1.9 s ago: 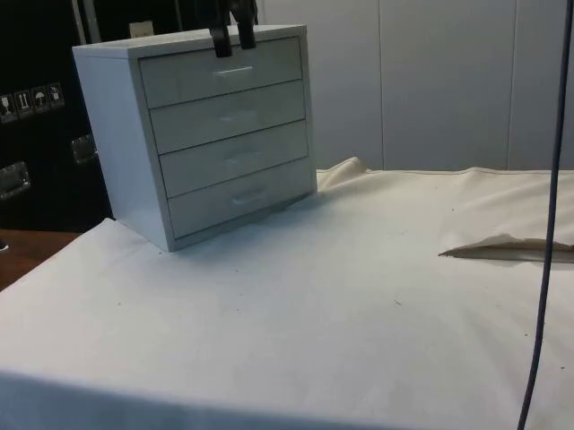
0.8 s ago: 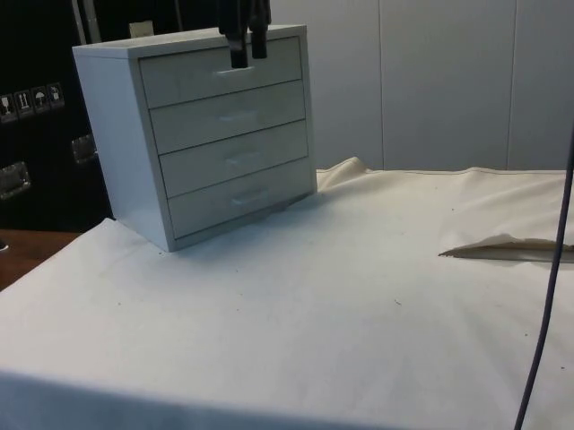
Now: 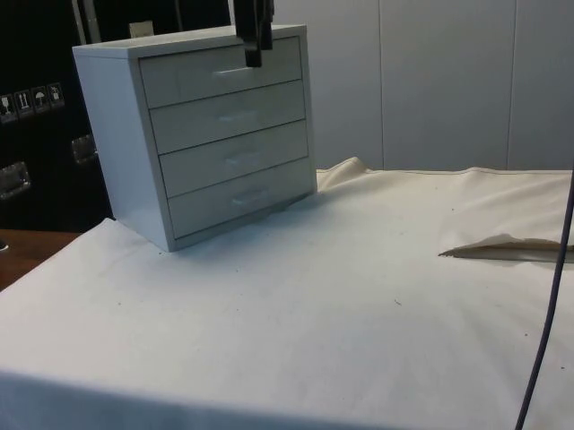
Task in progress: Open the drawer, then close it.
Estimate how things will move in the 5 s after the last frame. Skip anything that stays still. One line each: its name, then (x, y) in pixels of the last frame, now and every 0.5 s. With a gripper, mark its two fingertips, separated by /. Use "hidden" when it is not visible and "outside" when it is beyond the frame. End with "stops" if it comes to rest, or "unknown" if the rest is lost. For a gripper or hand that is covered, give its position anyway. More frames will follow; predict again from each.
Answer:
black two-finger gripper: (254, 65)/(265, 48) (258, 72)/(266, 48) (255, 72)/(263, 44) (255, 75)/(260, 43) (255, 78)/(257, 43) (255, 80)/(254, 43) (253, 82)/(252, 45) (253, 86)/(251, 49) (251, 94)/(249, 57) (247, 100)/(244, 63) (247, 100)/(242, 64)

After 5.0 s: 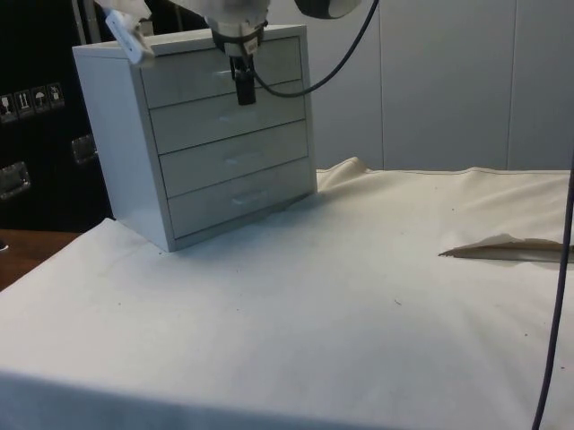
white drawer with handle: (223, 71) (223, 71) (223, 71) (224, 71) (224, 71) (227, 71) (234, 73) (240, 76) (248, 80) (254, 82) (255, 89)
black two-finger gripper: (247, 100)/(242, 64) (243, 101)/(240, 69) (241, 90)/(240, 74) (242, 85)/(241, 73) (243, 81)/(242, 72) (249, 79)/(248, 70) (261, 82)/(260, 73) (274, 85)/(273, 77) (290, 90)/(289, 82) (305, 92)/(304, 84) (312, 99)/(311, 85)

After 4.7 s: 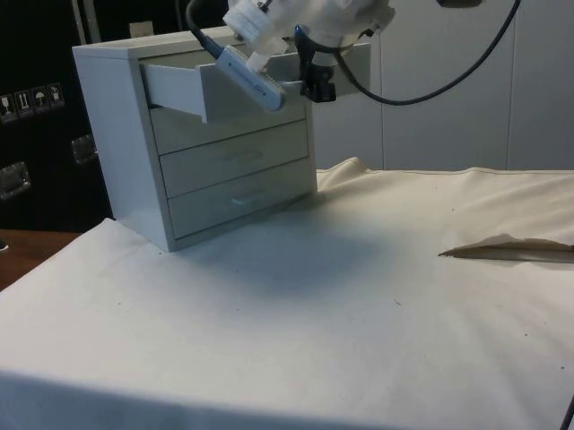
white drawer with handle: (256, 82) (254, 94) (252, 106) (252, 106) (252, 106) (252, 106) (252, 106) (252, 106) (252, 104) (250, 95) (248, 88)
black two-finger gripper: (309, 92)/(309, 84) (313, 103)/(312, 85) (317, 114)/(316, 86) (335, 131)/(331, 92) (341, 146)/(335, 106) (337, 140)/(335, 120) (335, 133)/(334, 127) (323, 131)/(322, 125) (308, 124)/(307, 118) (294, 108)/(293, 102) (281, 94)/(280, 88)

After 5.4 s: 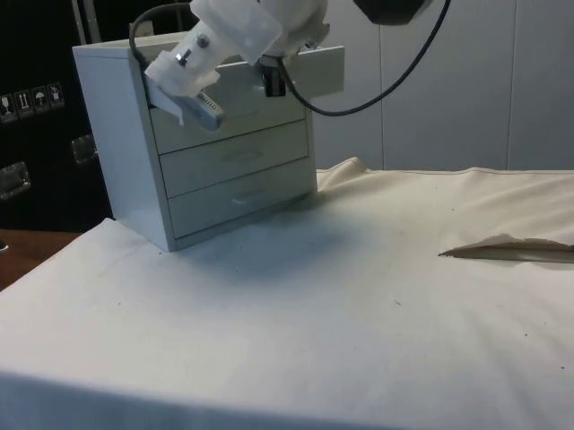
white drawer with handle: (244, 83) (239, 77) (232, 74) (226, 72) stops
black two-finger gripper: (271, 90)/(270, 83) (257, 82)/(256, 76) (242, 79)/(241, 74) (230, 78)/(229, 72) (222, 77)/(221, 71) (219, 72)/(218, 67) (221, 59)/(220, 53) (229, 54)/(229, 49) (240, 56)/(240, 51) (246, 58)/(246, 53) (246, 59)/(246, 54)

